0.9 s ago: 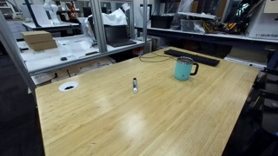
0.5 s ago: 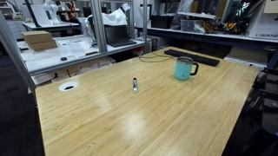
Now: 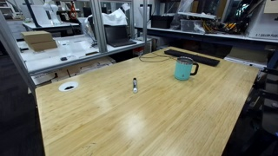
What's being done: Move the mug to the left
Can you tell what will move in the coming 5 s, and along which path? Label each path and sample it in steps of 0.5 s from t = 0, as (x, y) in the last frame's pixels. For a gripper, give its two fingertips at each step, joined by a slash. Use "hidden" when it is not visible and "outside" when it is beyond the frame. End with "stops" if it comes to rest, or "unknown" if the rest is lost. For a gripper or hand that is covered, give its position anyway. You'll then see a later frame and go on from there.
teal mug with black handle: (185, 68) (185, 68) (185, 68) (185, 68) (185, 68) (185, 68) (185, 68) (185, 68) (185, 68) (190, 72) (194, 75)
black robot gripper: outside outside (210, 28)/(222, 27) (202, 37)/(215, 37) (200, 38)/(213, 40) (201, 49)/(208, 53) (193, 60)/(197, 63) (193, 64)/(196, 67) (194, 69)/(195, 71) (198, 70)/(200, 71) (202, 71)/(204, 71)

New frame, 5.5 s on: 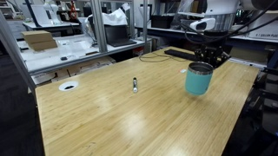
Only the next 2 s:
teal mug with black handle: (199, 78) (193, 77) (186, 86) (185, 88) (183, 89)
black robot gripper: (205, 71)/(208, 71) (197, 69)/(200, 70) (188, 77)/(192, 78) (184, 71)/(194, 73) (179, 66)/(197, 69)

